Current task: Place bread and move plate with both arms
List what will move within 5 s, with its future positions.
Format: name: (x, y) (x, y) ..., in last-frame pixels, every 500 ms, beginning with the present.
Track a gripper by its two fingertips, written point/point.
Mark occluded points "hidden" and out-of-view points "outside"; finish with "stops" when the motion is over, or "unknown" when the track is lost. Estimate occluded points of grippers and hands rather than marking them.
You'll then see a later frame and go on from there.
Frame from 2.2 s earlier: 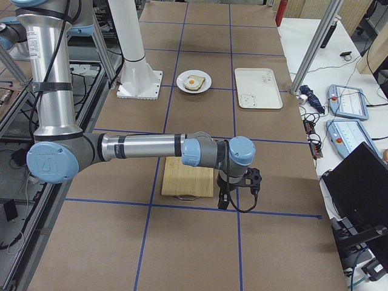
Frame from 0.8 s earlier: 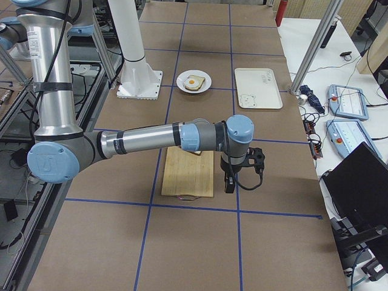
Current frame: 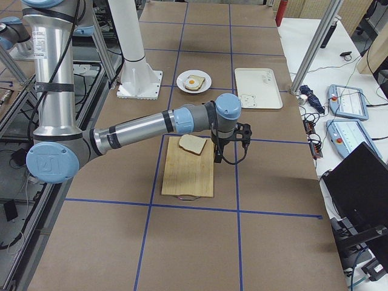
robot's right gripper: (219, 142)/(217, 161) (207, 132)/(204, 149) (196, 137)/(191, 154) (191, 136)/(187, 152) (190, 140)/(185, 155) (189, 142)/(186, 154) (190, 143)/(187, 154) (190, 144)/(187, 154) (189, 146)/(188, 153) stops

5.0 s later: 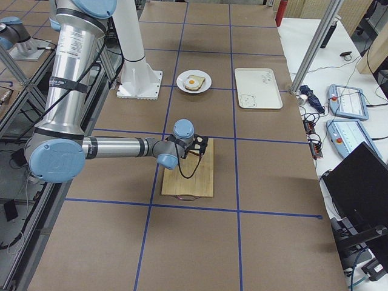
plain bread slice: (192, 144) (192, 144) (192, 143) hidden hidden hidden hidden hidden (193, 79) (193, 79) hidden
robot's right gripper: (188, 148)/(187, 153) (188, 149)/(187, 153) (189, 148)/(188, 148) (193, 135)/(193, 136) (207, 104)/(207, 105) (201, 75)/(201, 76) (191, 73)/(191, 73) (189, 79)/(189, 80) (191, 84)/(191, 84) (194, 77)/(194, 83) (206, 69)/(204, 83)

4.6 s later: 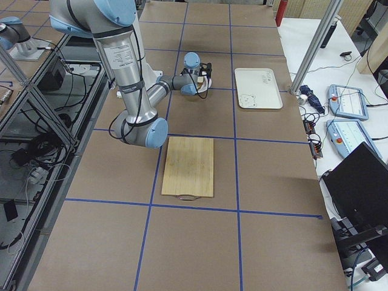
robot's left gripper: outside outside/(230, 1) (230, 24)/(233, 26) (224, 45)/(227, 45) (211, 61)/(214, 59) (203, 66)/(205, 64) (198, 70)/(199, 68) (197, 72)/(198, 70) (195, 74)/(196, 73) stops
robot's right gripper: (196, 74)/(196, 84) (210, 70)/(208, 84) (225, 81)/(221, 95) (230, 94)/(227, 109) (229, 101)/(226, 116) stops

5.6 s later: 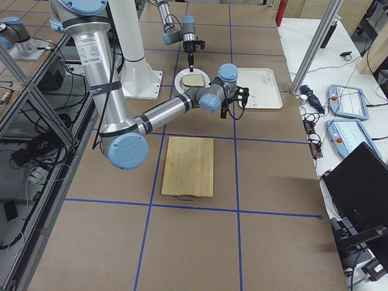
plain bread slice: (192, 80) (214, 78) (235, 77) (252, 77) (256, 79) (259, 81) stops
round white plate: (192, 82) (213, 81) (234, 80) (251, 80) (256, 82) (259, 84) stops
bread slice with fried egg: (193, 83) (214, 82) (235, 81) (252, 81) (257, 84) (260, 85) stops
robot's left gripper: (191, 72)/(192, 72) (197, 70)/(197, 69) (223, 69)/(223, 69) (242, 71)/(243, 70) (248, 75)/(249, 75) (242, 76)/(248, 74) (230, 61)/(237, 63) (229, 40)/(231, 46) (234, 24)/(234, 31) (234, 10)/(234, 18) outside/(223, 6)
robot's right gripper: (226, 103)/(224, 117) (227, 102)/(225, 117) (229, 106)/(227, 121) (232, 110)/(230, 125) (232, 110)/(231, 125) (232, 110)/(231, 126) (235, 120)/(235, 136) (244, 129)/(244, 145) (246, 149)/(248, 165) (243, 176)/(248, 195) (232, 186)/(233, 208)

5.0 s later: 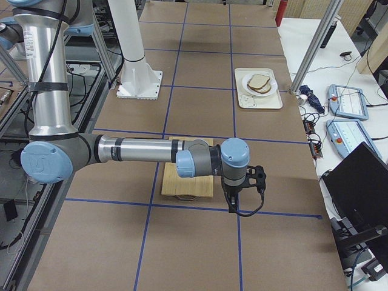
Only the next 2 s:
robot's left gripper: outside/(223, 5) outside/(220, 0) outside outside outside
robot's right gripper: (231, 187)/(232, 209) (226, 191)/(225, 213) (223, 189)/(222, 211) stops

